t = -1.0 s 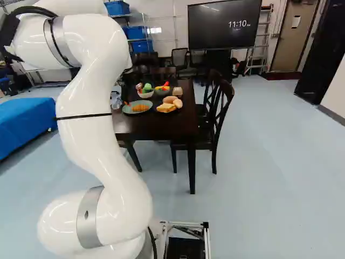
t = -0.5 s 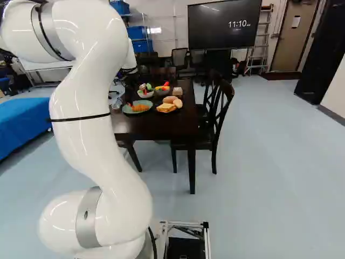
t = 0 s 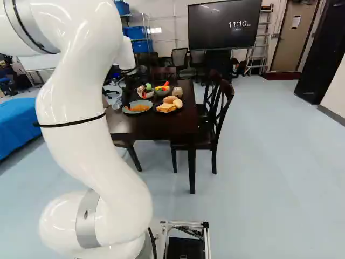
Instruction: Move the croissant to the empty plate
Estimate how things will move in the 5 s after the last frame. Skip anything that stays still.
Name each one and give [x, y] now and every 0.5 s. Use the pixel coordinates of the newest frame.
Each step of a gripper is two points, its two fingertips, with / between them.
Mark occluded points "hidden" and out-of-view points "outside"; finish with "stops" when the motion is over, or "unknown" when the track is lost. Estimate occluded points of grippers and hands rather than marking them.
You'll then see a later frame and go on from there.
black robot gripper with orange fingertips: [129, 110]/[145, 99] [133, 114]/[148, 101] [138, 117]/[154, 104] [143, 120]/[161, 106] [146, 122]/[164, 108] [146, 123]/[165, 109] [147, 125]/[166, 110] [148, 126]/[168, 112] [148, 126]/[170, 114] [149, 126]/[171, 116] [148, 125]/[170, 117]

